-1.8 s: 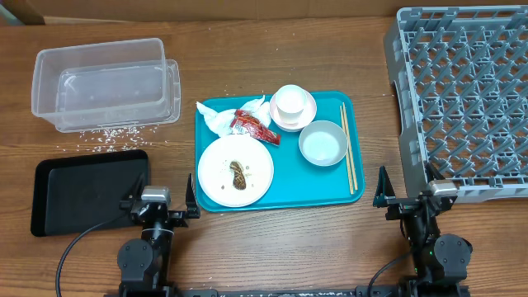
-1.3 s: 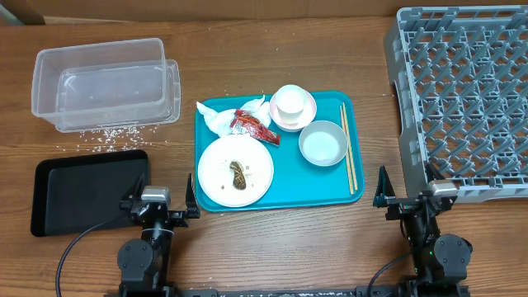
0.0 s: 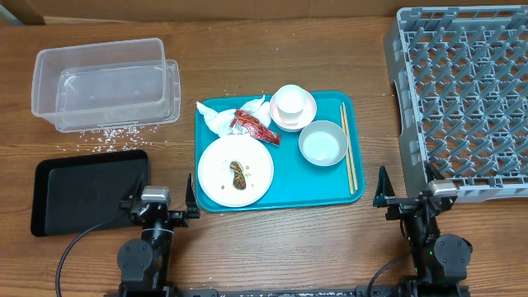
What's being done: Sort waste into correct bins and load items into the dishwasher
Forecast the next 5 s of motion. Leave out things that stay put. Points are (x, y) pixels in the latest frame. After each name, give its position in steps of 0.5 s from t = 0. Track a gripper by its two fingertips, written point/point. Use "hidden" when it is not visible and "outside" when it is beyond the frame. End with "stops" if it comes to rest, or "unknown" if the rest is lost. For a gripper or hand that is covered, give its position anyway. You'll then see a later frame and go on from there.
robot's left gripper: (144, 174)/(189, 175) (144, 174)/(189, 175) (197, 180)/(224, 190) (223, 190)/(228, 202) (220, 194)/(238, 205) (209, 191)/(250, 194) (244, 182)/(289, 186) (252, 176)/(293, 178) (259, 173)/(297, 176) (269, 178)/(285, 179) (269, 178)/(281, 178)

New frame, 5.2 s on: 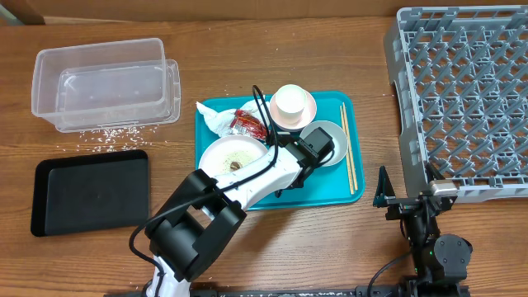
white plate: (236, 170) (234, 172) (229, 178) (209, 169) (140, 169) (127, 183) (121, 181) (108, 167) (106, 161) (94, 165) (108, 162)
brown food scrap: (238, 175) (237, 177) hidden hidden (150, 177) (112, 189) (106, 192) (89, 214) (97, 210) stops
pile of white rice: (234, 168) (233, 171) (228, 176) (208, 167) (142, 169) (122, 181) (115, 189) (117, 194) stops
robot's left gripper: (268, 177)/(276, 177) (271, 176)/(271, 176) (266, 176)/(266, 176) (247, 161)/(247, 161) (174, 148)/(174, 148) (148, 148)/(148, 148) (123, 142)/(123, 142) (94, 136)/(94, 136) (92, 131)/(92, 131) (69, 138)/(69, 138) (87, 131)/(87, 131)

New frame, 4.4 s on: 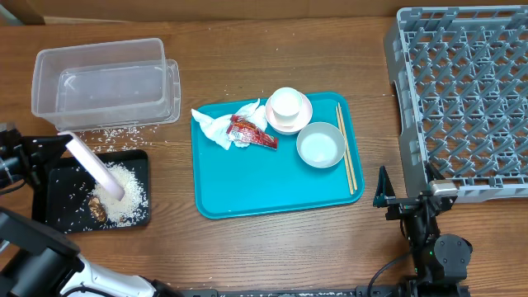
white plate: (92, 166) (98, 162) (150, 166) (201, 169) (233, 173) (236, 175) stops
large white napkin: (214, 128) (214, 128) (214, 128) (214, 128) (214, 128) (214, 128) (215, 128) (215, 128) (215, 128) (217, 121) (221, 109)
robot's left gripper: (72, 137)/(72, 137) (81, 132)/(81, 132) (167, 136)/(167, 136) (252, 162)/(252, 162) (271, 169)/(271, 169) (260, 172)/(284, 171) (224, 127)/(249, 118) (211, 135)/(229, 121) (201, 137)/(218, 121) (210, 128)/(221, 118) (220, 123)/(220, 122)

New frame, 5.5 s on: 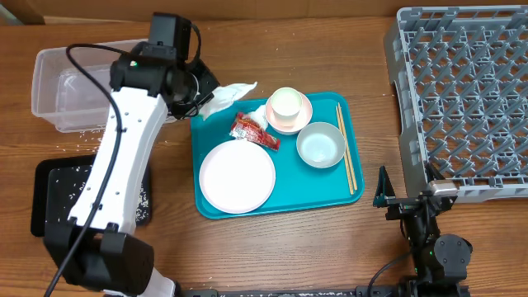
large white napkin: (224, 97) (198, 73) (161, 76) (131, 81) (128, 90) stops
red wrapper: (254, 132) (255, 130) (255, 130) (255, 130) (255, 130) (255, 130) (255, 131) (255, 132) (250, 124) (185, 86) (129, 63)
robot's left gripper: (208, 93)/(208, 93) (172, 63)/(172, 63) (110, 61)/(111, 61) (104, 78)/(117, 64) (142, 77)/(157, 63) (220, 86)/(246, 86) (225, 113)/(249, 117) (237, 122)/(245, 123) (230, 115)/(230, 115) (166, 55)/(166, 55) (88, 75)/(112, 62)

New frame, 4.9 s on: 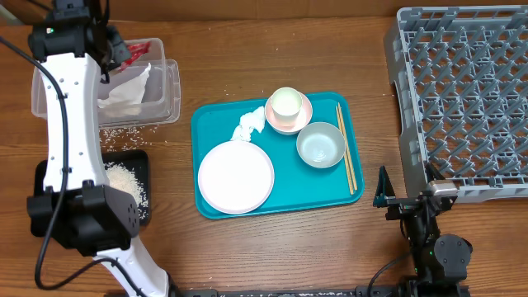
red wrapper: (130, 56) (124, 92) (124, 92) (124, 92) (124, 92) (124, 92) (124, 92) (126, 92) (135, 94) (139, 95) (139, 95)
small crumpled white tissue: (249, 124) (249, 124) (249, 124) (249, 124) (249, 124) (242, 113) (177, 97) (96, 85) (98, 97) stops
robot's left gripper: (99, 64)/(106, 60) (103, 83)/(121, 73) (201, 75)/(222, 74) (232, 109)/(252, 112) (233, 133)/(249, 135) (240, 135)/(240, 135) (178, 64)/(179, 63) (88, 76)/(88, 76) (72, 91)/(98, 64) (47, 103)/(75, 63) (9, 117)/(36, 70)

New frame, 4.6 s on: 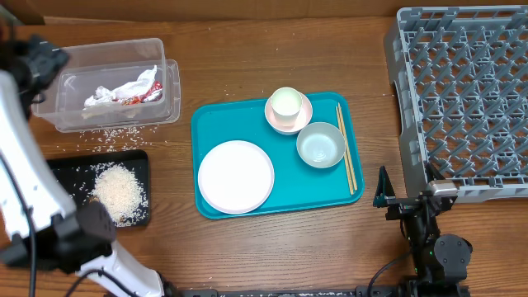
robot's left gripper: (27, 110)/(54, 66) (9, 117)/(36, 71) stops
robot's right gripper: (382, 167)/(427, 163) (382, 167)/(427, 163) (340, 224)/(352, 187) (351, 203)/(351, 190) (374, 130)/(406, 154) (356, 124)/(381, 140) (311, 147)/(341, 148) (296, 148)/(317, 142) (297, 156)/(306, 153) (303, 144)/(303, 144) (453, 25)/(453, 25)

